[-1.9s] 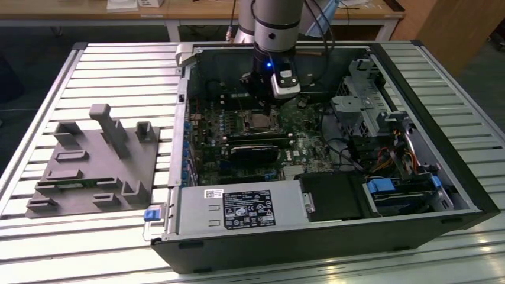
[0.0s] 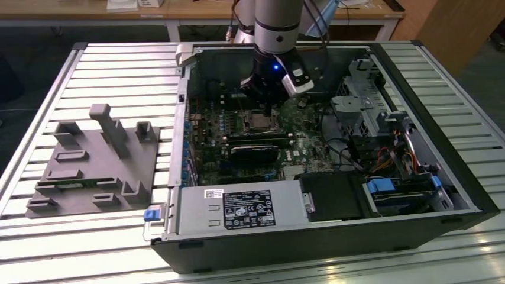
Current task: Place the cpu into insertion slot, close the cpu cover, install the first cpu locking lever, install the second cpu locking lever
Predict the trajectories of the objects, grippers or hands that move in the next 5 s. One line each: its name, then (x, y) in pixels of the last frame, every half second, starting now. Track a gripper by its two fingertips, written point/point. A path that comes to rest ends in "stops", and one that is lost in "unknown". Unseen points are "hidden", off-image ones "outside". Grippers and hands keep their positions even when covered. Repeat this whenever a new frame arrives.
gripper: (267, 119)/(267, 119) (267, 119)/(267, 119) (267, 119)/(267, 119) (266, 120)/(266, 120) (262, 120)/(262, 120) (257, 121)/(257, 121) (253, 122)/(252, 122) (251, 123)/(250, 123) stops

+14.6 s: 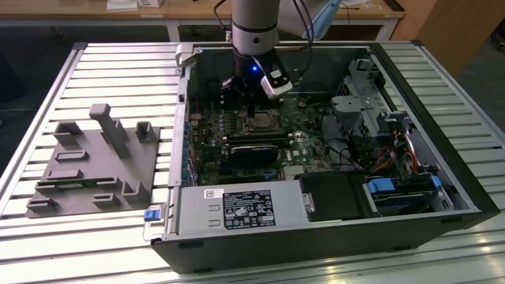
gripper: (252, 120)/(251, 120) (255, 120)/(255, 120) (261, 119)/(261, 119) (262, 119)/(262, 119) (263, 116)/(263, 116) (263, 115)/(263, 115) (263, 115)/(263, 115) (263, 115)/(263, 115) (261, 115)/(260, 115) (257, 115)/(257, 115) (253, 116)/(253, 116)

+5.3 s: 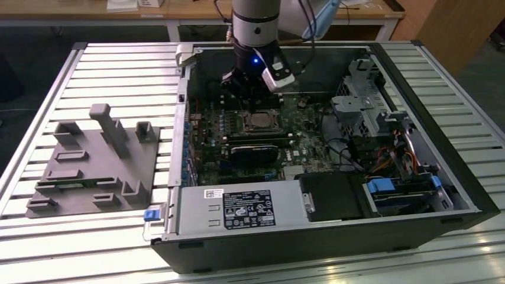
gripper: (252, 115)/(252, 115) (252, 114)/(252, 114) (253, 111)/(253, 111) (253, 108)/(253, 108) (253, 107)/(253, 107) (252, 107)/(251, 107) (248, 107)/(248, 107) (244, 108)/(244, 108) (239, 109)/(239, 109) (232, 104)/(232, 104) (231, 99)/(231, 99)

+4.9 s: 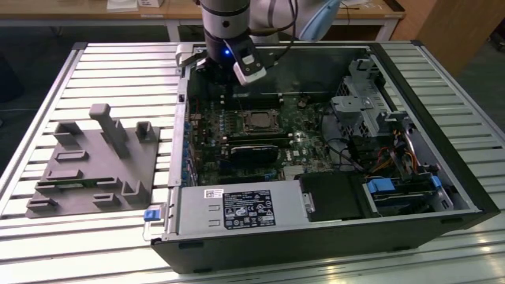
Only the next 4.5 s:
thin metal cpu locking lever: (240, 103) (240, 103) (240, 103) (240, 103) (243, 102) (245, 101) (249, 102) (254, 103) stops
gripper: (231, 100)/(231, 100) (231, 98)/(230, 98) (231, 98)/(230, 98) (231, 98)/(231, 98) (235, 98)/(235, 98) (243, 98)/(242, 98) (251, 97)/(250, 97) (258, 97)/(258, 97) stops

